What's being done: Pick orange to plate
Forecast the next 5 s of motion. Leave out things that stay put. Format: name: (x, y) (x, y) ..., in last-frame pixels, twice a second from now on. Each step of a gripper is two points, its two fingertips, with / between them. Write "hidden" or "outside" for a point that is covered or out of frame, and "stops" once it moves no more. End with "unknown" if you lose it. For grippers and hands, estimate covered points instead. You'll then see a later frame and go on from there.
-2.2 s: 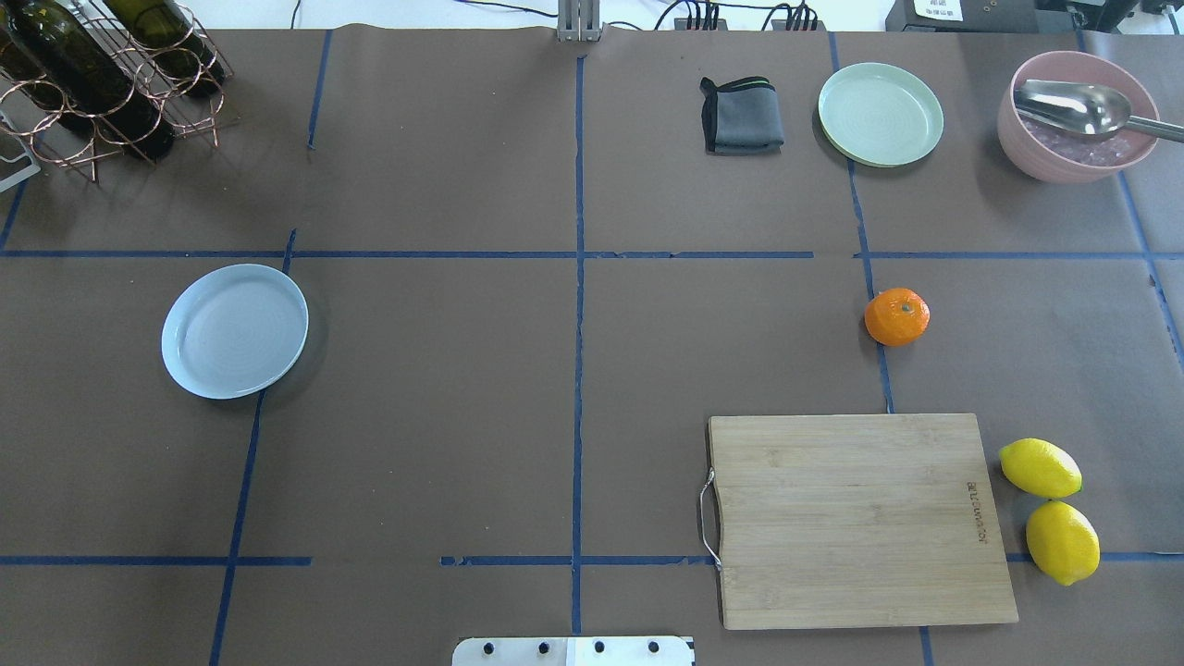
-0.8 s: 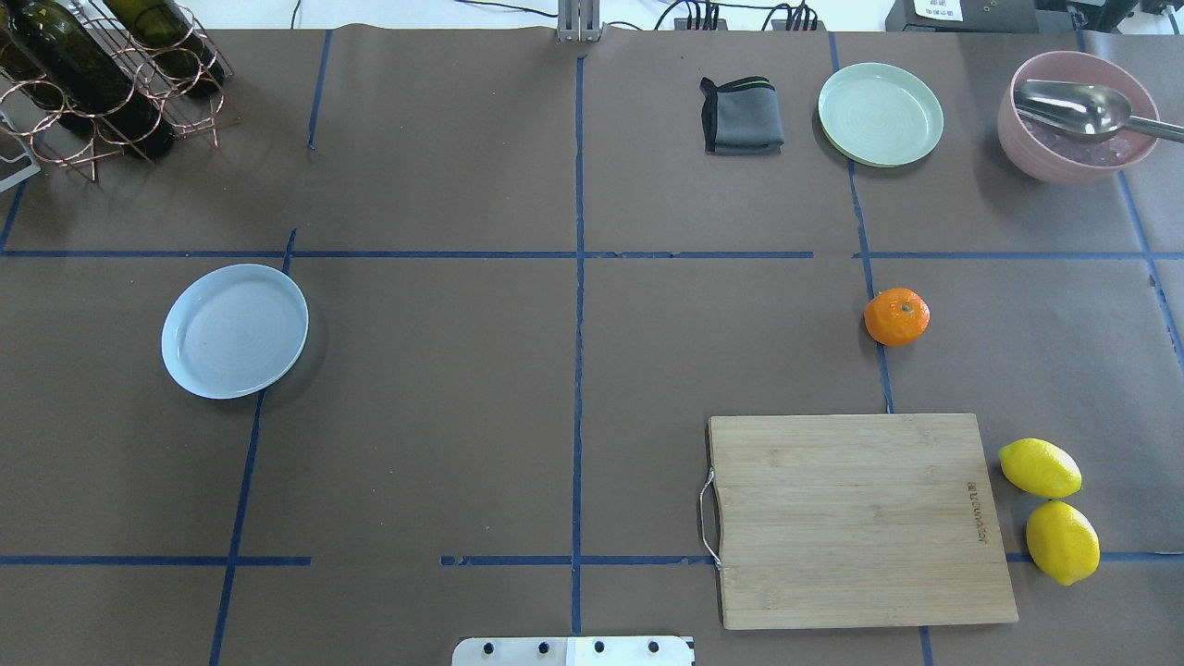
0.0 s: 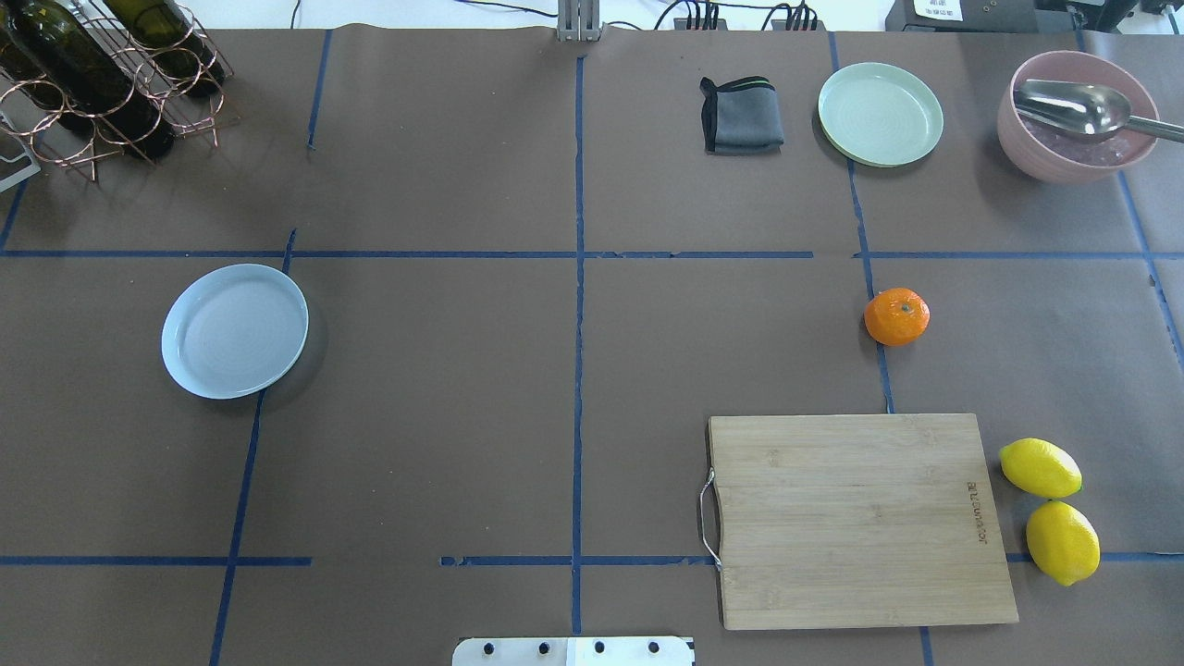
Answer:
light blue plate: (235, 331) (235, 331) (235, 331) (235, 331) (273, 316) (356, 283) (440, 250) (525, 269) (580, 297) stops
robot's left gripper: outside (73, 273)/(132, 282) (139, 318)/(177, 315) (152, 333)/(191, 330) (172, 331)/(180, 330) (211, 310)/(212, 310) (346, 248)/(347, 247) (489, 281)/(491, 281) (510, 311)/(517, 309) (464, 306)/(511, 300) (258, 215)/(330, 235)

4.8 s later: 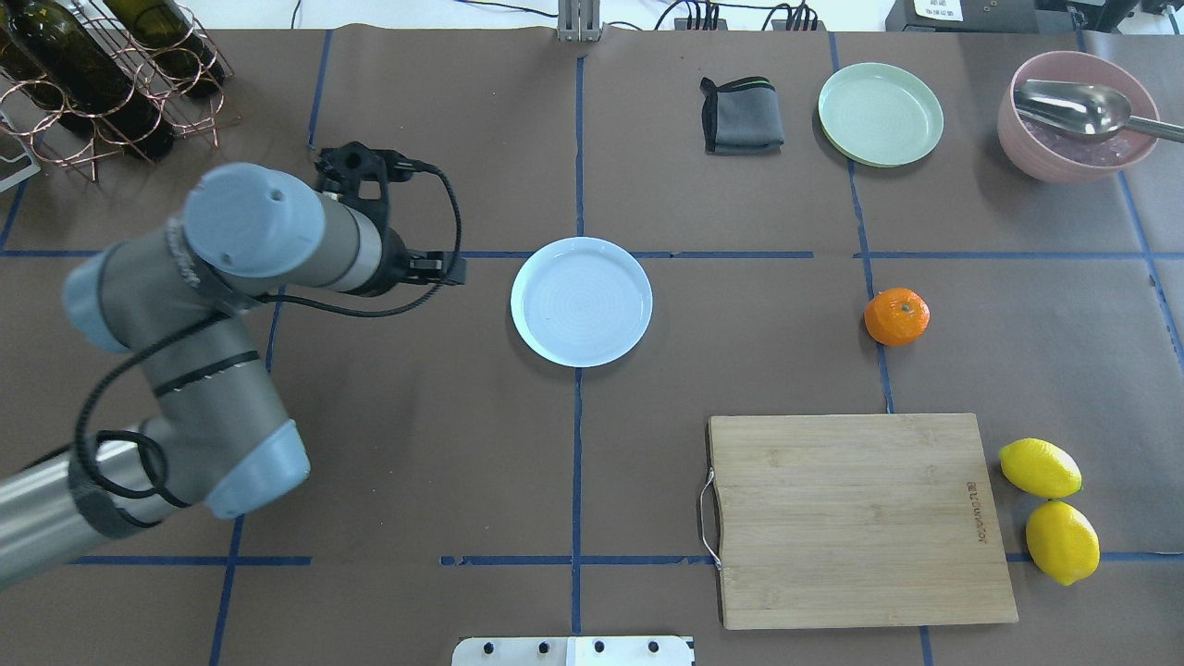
orange: (895, 316) (895, 316) (895, 316) (895, 316) (895, 316) (895, 316) (895, 316) (895, 316) (895, 316) (840, 307) (740, 290)
robot's left gripper: (374, 268)/(444, 273) (86, 150)/(159, 185) outside outside outside outside stops
robot's right gripper: outside outside outside outside (1110, 233)/(1168, 207) (963, 271)/(1027, 249) (891, 318)/(954, 298) (881, 335)/(943, 313) (872, 337)/(933, 315) (864, 333)/(915, 314) (783, 301)/(832, 288)

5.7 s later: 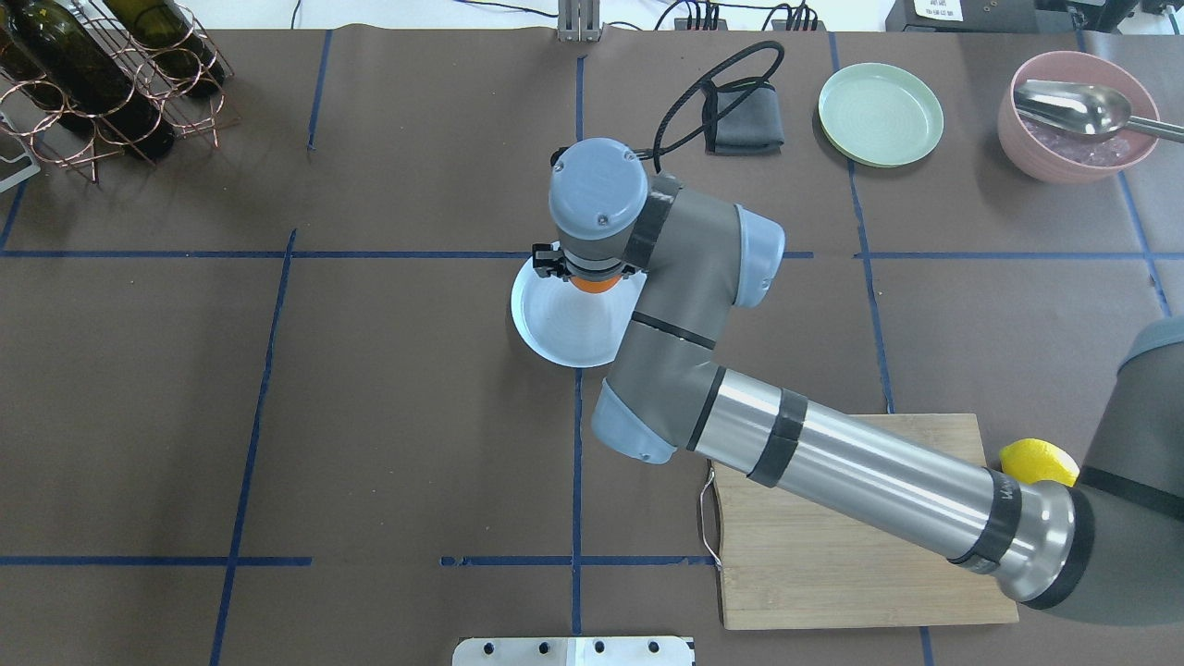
orange: (594, 265) (583, 282) (575, 292) stops
robot's right gripper: (571, 274)/(624, 271) (552, 300)/(603, 298) (547, 287)/(612, 284) (636, 205)/(706, 195) (893, 139)/(960, 112) (1164, 161)/outside outside outside outside outside outside

